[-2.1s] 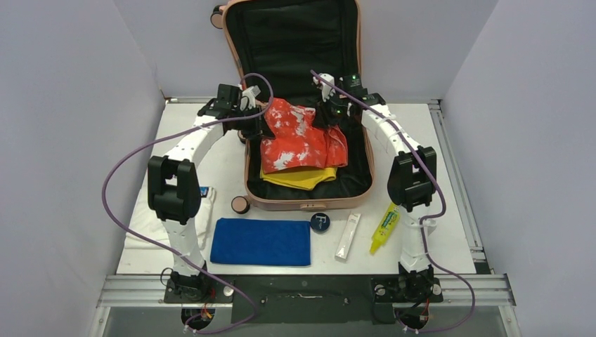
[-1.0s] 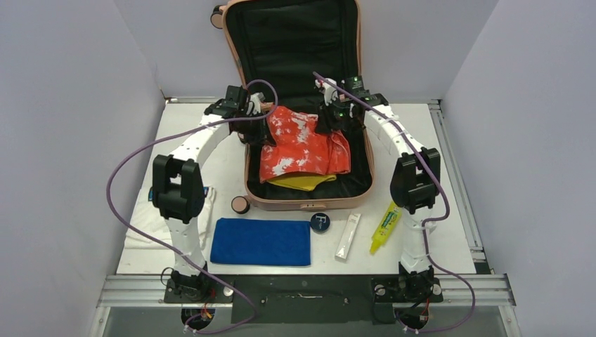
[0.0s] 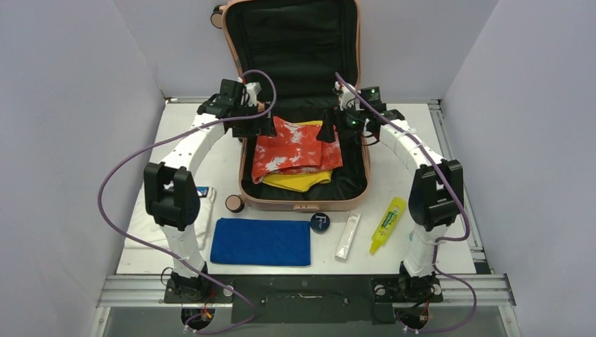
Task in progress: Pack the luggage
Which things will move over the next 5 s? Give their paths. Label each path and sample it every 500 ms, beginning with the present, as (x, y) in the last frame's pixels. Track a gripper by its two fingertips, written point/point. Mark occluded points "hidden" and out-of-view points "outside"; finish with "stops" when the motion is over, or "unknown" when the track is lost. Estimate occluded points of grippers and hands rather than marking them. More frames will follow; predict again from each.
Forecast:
robot's left gripper: (254, 137)/(276, 135) (261, 152)/(281, 156) (265, 158)/(285, 164) (268, 158)/(287, 164) (274, 157)/(291, 164) (275, 163)/(290, 168) (274, 156)/(284, 162) (271, 186)/(274, 187) (273, 173)/(274, 174) (275, 162)/(276, 163) (277, 181)/(277, 182)
robot's right gripper: (318, 137)/(335, 130) (311, 144)/(326, 149) (307, 142)/(315, 147) (312, 139)/(314, 140) (322, 139)/(324, 139) (324, 140)/(334, 140) (324, 100)/(326, 100) (315, 134)/(315, 134) (314, 131)/(314, 131) (303, 135)/(303, 135) (307, 162)/(307, 162)

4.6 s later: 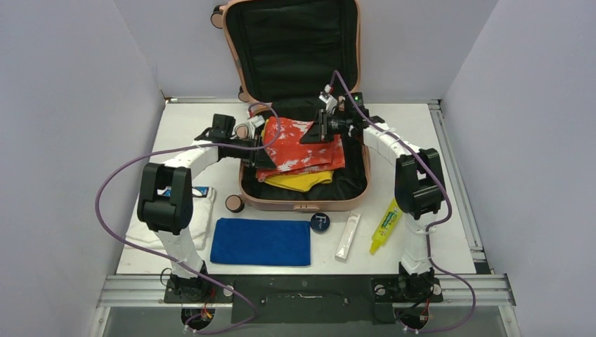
robot's left gripper: (275, 167)/(276, 167) (277, 182)/(277, 182) (271, 152)/(273, 152) (278, 124)/(281, 124) (281, 129)/(285, 129) (262, 113)/(269, 114) (211, 143)/(234, 151) (181, 172)/(208, 181) (192, 202)/(216, 214) (197, 206)/(213, 216) (205, 212)/(205, 212)
robot's right gripper: (301, 141)/(301, 141) (308, 164)/(308, 164) (309, 165)/(310, 165) (313, 137)/(314, 137) (320, 135)/(321, 134) (320, 124)/(322, 123) (318, 127)/(326, 125) (299, 123)/(310, 114) (306, 135)/(319, 124) stops

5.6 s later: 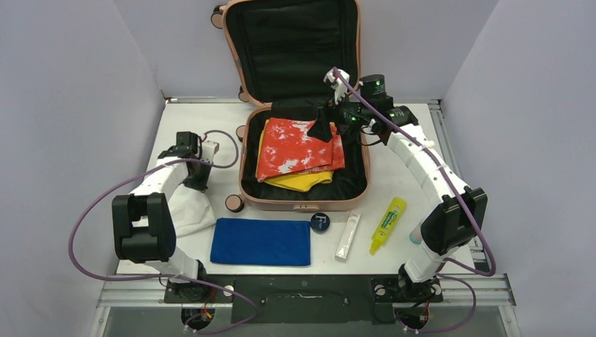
white shirt with blue print: (177, 210) (186, 195) (217, 181) (248, 168) (278, 155) (293, 151) (298, 148) stops
robot's left gripper: (203, 190)/(203, 190) (206, 166)/(206, 166) (227, 148)/(227, 148) (272, 132)/(272, 132) (312, 140)/(312, 140) (330, 137)/(332, 138) (307, 120)/(324, 122) (276, 133)/(278, 133) (281, 153)/(281, 153) (243, 121)/(257, 128) (225, 193)/(231, 221)
robot's right gripper: (309, 132)/(321, 119) (309, 132)/(321, 120) (312, 132)/(326, 119) (357, 128)/(376, 117) (379, 134)/(400, 124) (379, 137)/(399, 127) (351, 132)/(368, 122) (319, 135)/(319, 135) (321, 153)/(322, 152) (323, 149)/(331, 135) (318, 225)/(310, 195)

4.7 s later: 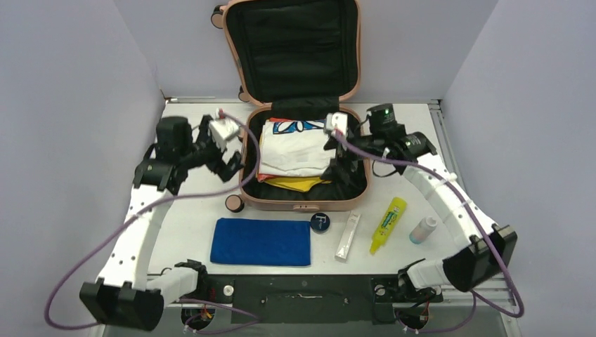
robot's left gripper: (226, 142)/(244, 164) (226, 210)/(224, 240) (224, 225)/(216, 252) (222, 220)/(215, 247) (221, 220)/(215, 247) (221, 221)/(215, 248) (224, 221)/(217, 248) (223, 223)/(216, 249) (225, 224)/(216, 251) (235, 231)/(224, 256) (252, 233)/(239, 258)
robot's right gripper: (320, 176)/(323, 149) (325, 240)/(314, 211) (319, 258)/(302, 233) (317, 277)/(298, 258) (307, 268)/(295, 252) (304, 261)/(299, 253) (309, 266)/(299, 252) (301, 269)/(294, 260) (302, 258)/(298, 251) (311, 237)/(311, 236) (310, 230)/(310, 229)

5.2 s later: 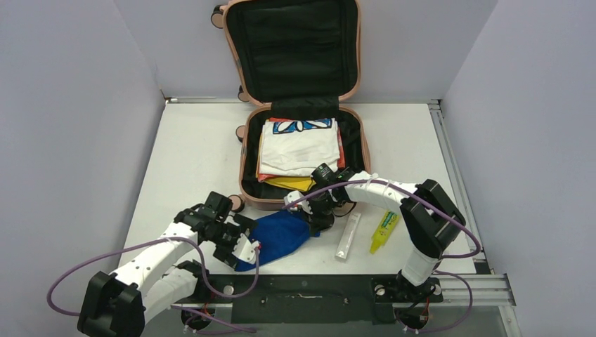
blue towel: (271, 239) (271, 239) (273, 236) (277, 229) (277, 229) (277, 229) (282, 226) (287, 203) (295, 166) (306, 128) (309, 98)
robot's left gripper: (250, 229)/(238, 254) (251, 222)/(241, 250) (255, 244)/(245, 266) (258, 244)/(249, 264) (259, 252)/(251, 270) (262, 254)/(256, 268) (262, 255)/(262, 255) (264, 211)/(264, 211) (255, 147)/(255, 147) (276, 110)/(276, 111) (277, 87)/(277, 88)
robot's right gripper: (310, 231)/(310, 230) (309, 230)/(309, 230) (309, 228)/(309, 227) (308, 214)/(308, 214) (310, 216)/(310, 215) (312, 217)/(312, 216) (318, 216)/(318, 215) (314, 186)/(314, 185) (321, 132)/(322, 131) (336, 99)/(336, 99) (339, 75)/(339, 74)

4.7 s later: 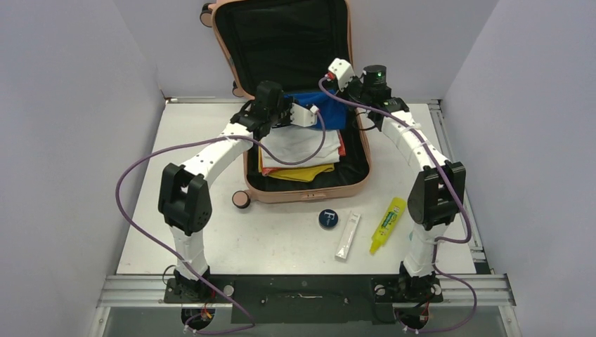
blue towel: (312, 110) (307, 104) (302, 117) (300, 125) (300, 128) stops
robot's left gripper: (279, 102)/(279, 103) (276, 88)/(276, 88) (274, 119)/(274, 119) (274, 142)/(274, 144) (269, 129)/(268, 154) (236, 110)/(249, 134) (196, 121)/(220, 136) (195, 132)/(218, 145) (197, 133)/(220, 146) (202, 133)/(224, 148) (253, 108)/(269, 127)
robot's right gripper: (340, 93)/(341, 92) (337, 74)/(338, 74) (335, 115)/(335, 114) (335, 128)/(336, 127) (340, 147)/(345, 129) (295, 142)/(298, 118) (279, 152)/(281, 133) (269, 145)/(270, 139) (268, 128)/(269, 127) (266, 146)/(273, 131) (313, 108)/(316, 105)

